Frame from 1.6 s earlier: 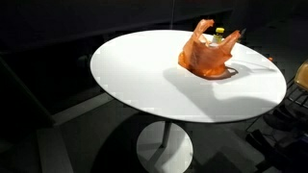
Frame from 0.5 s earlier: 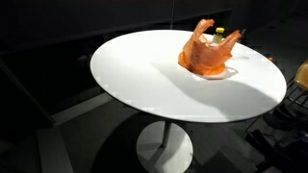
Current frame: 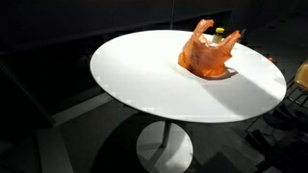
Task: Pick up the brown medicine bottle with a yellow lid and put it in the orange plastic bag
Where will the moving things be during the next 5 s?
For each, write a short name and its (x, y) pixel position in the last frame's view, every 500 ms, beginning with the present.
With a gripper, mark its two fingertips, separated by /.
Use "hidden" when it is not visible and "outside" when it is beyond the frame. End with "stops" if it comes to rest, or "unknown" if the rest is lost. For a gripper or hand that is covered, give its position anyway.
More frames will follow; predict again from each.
brown medicine bottle with yellow lid: (217, 39) (217, 39) (217, 39) (217, 39) (217, 39) (217, 39) (217, 39) (217, 39) (217, 39) (217, 38) (216, 31)
black robot gripper: outside outside outside outside outside outside outside (220, 23)/(230, 24) (218, 27)/(226, 28) (216, 30)/(222, 31) (216, 22)/(221, 24)

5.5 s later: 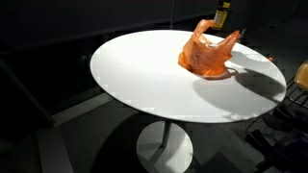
brown medicine bottle with yellow lid: (221, 16) (220, 12) (215, 18) (207, 27) (203, 34) (203, 42) (203, 45) stops
black robot gripper: (222, 4)/(228, 6) (221, 0)/(228, 2) (217, 5)/(223, 7) (209, 15)/(215, 17) (205, 23)/(210, 25) (205, 31)/(211, 33) (204, 34)/(211, 36) (205, 32)/(216, 34) (214, 24)/(227, 27) (228, 13)/(242, 15) outside

